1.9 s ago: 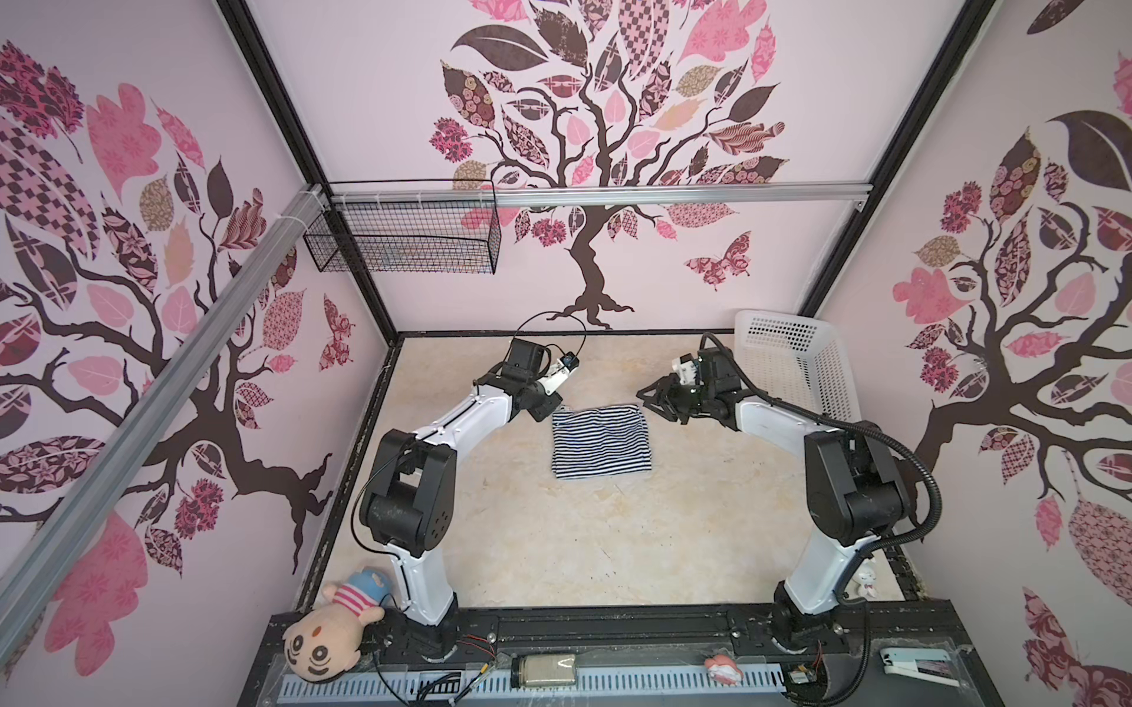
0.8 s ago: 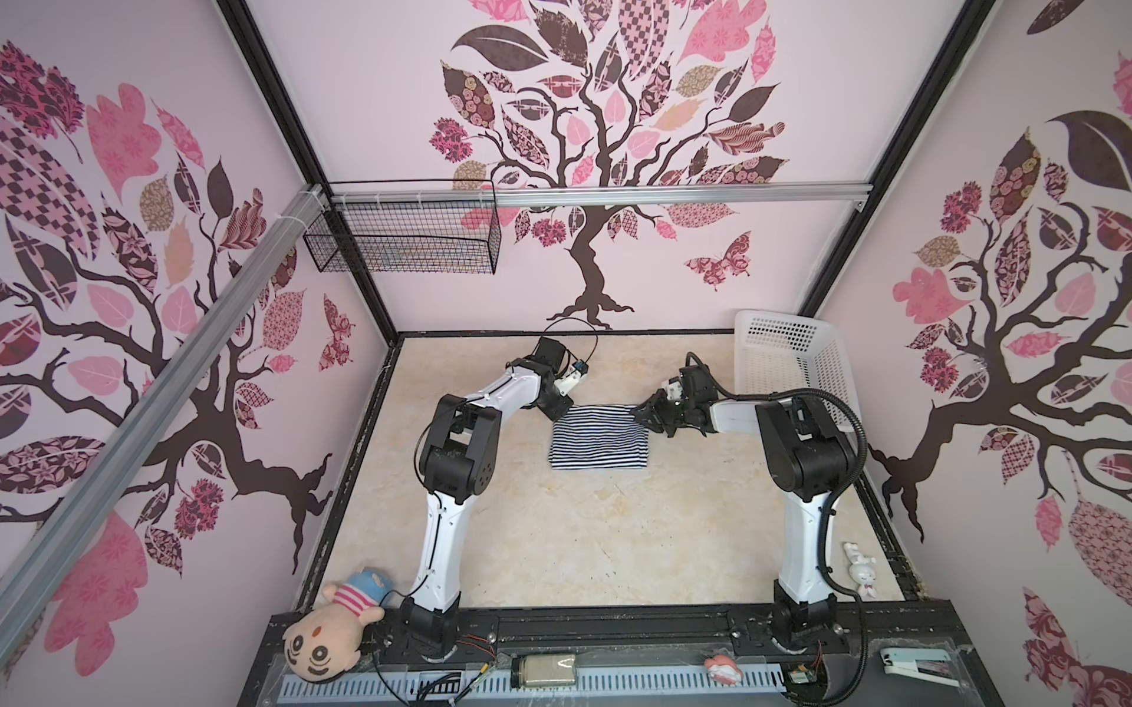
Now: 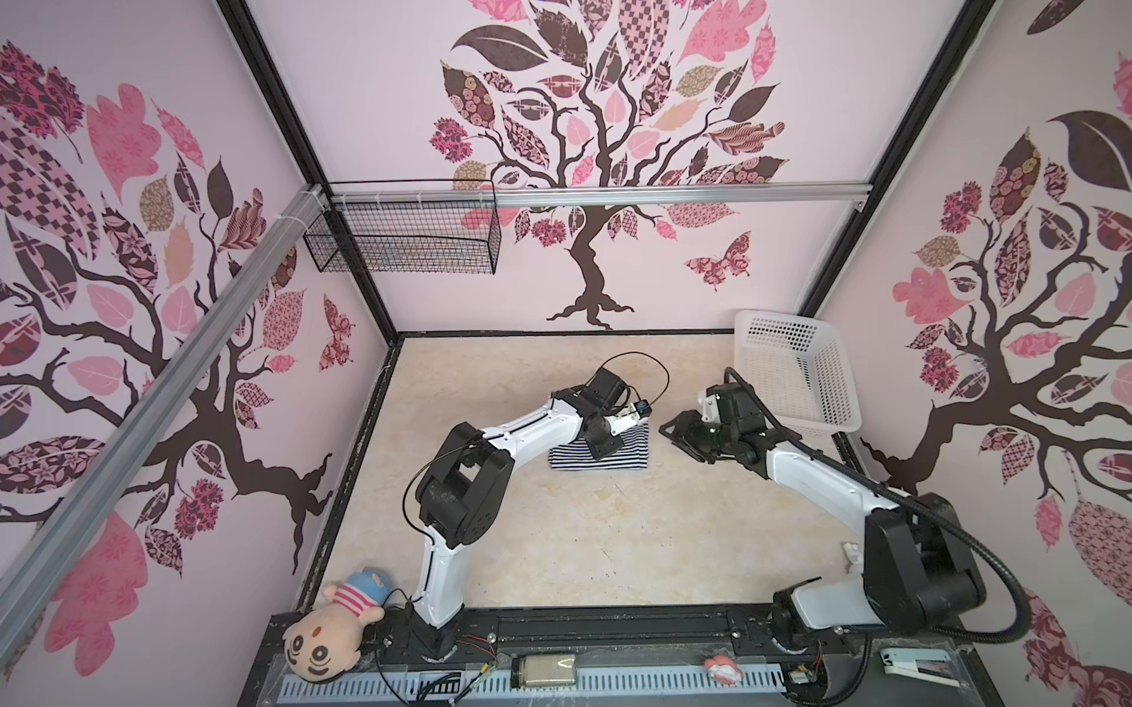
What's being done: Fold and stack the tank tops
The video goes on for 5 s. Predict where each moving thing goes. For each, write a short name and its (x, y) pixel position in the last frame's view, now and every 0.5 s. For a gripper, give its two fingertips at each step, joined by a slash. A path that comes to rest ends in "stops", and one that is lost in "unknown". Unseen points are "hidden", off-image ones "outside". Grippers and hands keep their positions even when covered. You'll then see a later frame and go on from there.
folded navy and white striped tank top: (600, 437) (600, 437) (600, 437) (600, 437) (600, 437) (600, 437) (600, 437) (598, 436) (585, 431) (555, 418) (521, 409)
left gripper: (600, 458)/(623, 445) (611, 455)/(633, 443) (608, 453)/(627, 441) (588, 432)/(607, 417) (550, 426)/(558, 417) (548, 433)/(554, 426) (557, 438)/(562, 431) (560, 438)/(563, 433) (544, 429)/(548, 424) (515, 417)/(518, 412) (482, 411)/(485, 406)
right gripper: (660, 430)/(672, 444) (668, 450)/(679, 463) (658, 446)/(669, 459) (645, 429)/(654, 443) (632, 432)/(642, 446) (638, 425)/(649, 437) (636, 424)/(647, 438) stops

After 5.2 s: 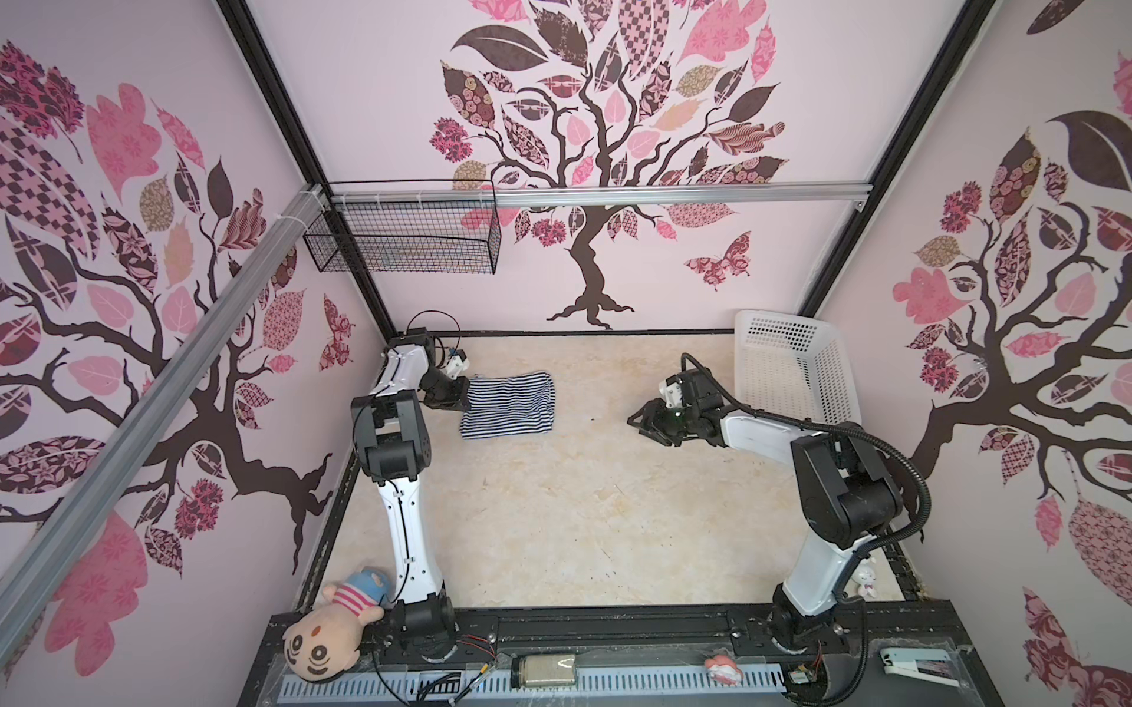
folded navy and white striped tank top: (508, 405) (482, 401) stops
left gripper: (469, 408)/(472, 403) (443, 406)/(446, 401) (435, 400)/(438, 395) (434, 395)/(440, 388) (454, 398)/(461, 391) (485, 408)/(492, 400) (516, 417)/(523, 410) (526, 402)/(532, 393) (520, 404)/(527, 389) (506, 411)/(512, 392) (492, 426)/(497, 404)
right gripper: (628, 421)/(639, 433) (628, 422)/(639, 435) (629, 422)/(640, 435) (632, 423)/(643, 436) (637, 429)/(650, 441) (644, 437)/(657, 450) (651, 446)/(664, 458) (652, 442)/(666, 454) (649, 434)/(665, 446) (658, 432)/(673, 448) (681, 434)/(693, 458)

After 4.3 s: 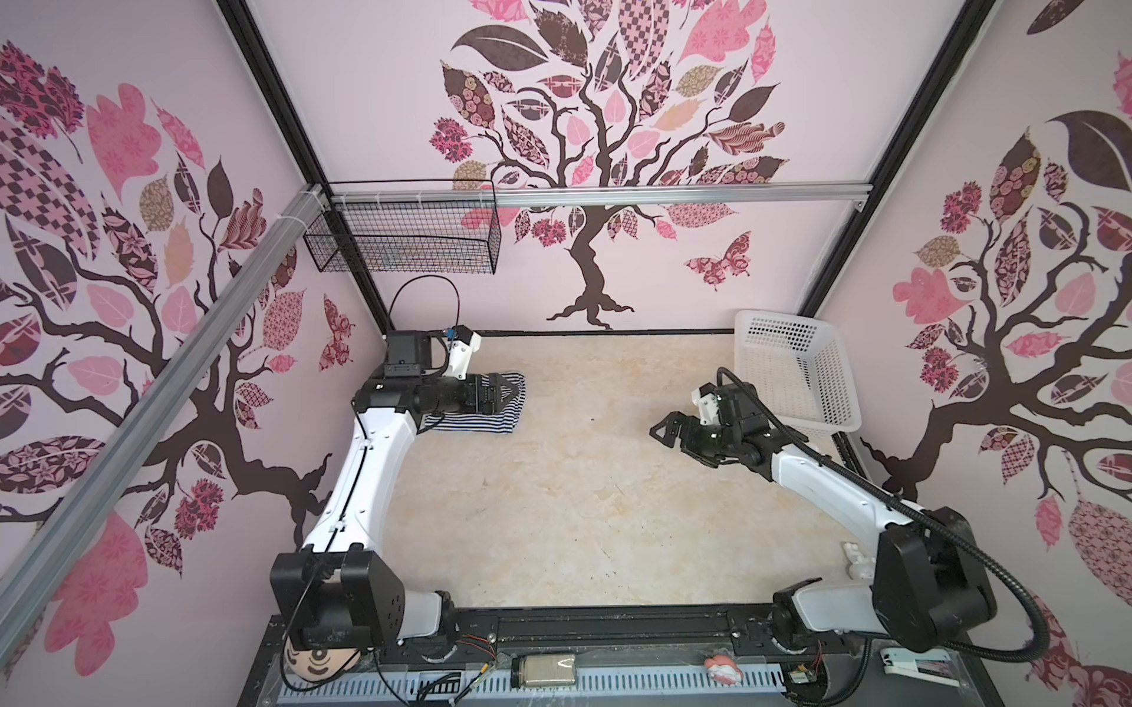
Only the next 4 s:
left gripper: (511, 405)/(518, 387) (498, 420)/(503, 399) (484, 435)/(488, 411) (470, 451)/(472, 422) (478, 453)/(477, 425) stops
right gripper: (649, 431)/(665, 444) (672, 433)/(685, 454) (695, 435)/(705, 465) (718, 437)/(725, 475) (723, 423)/(723, 460) (721, 426)/(714, 460) stops

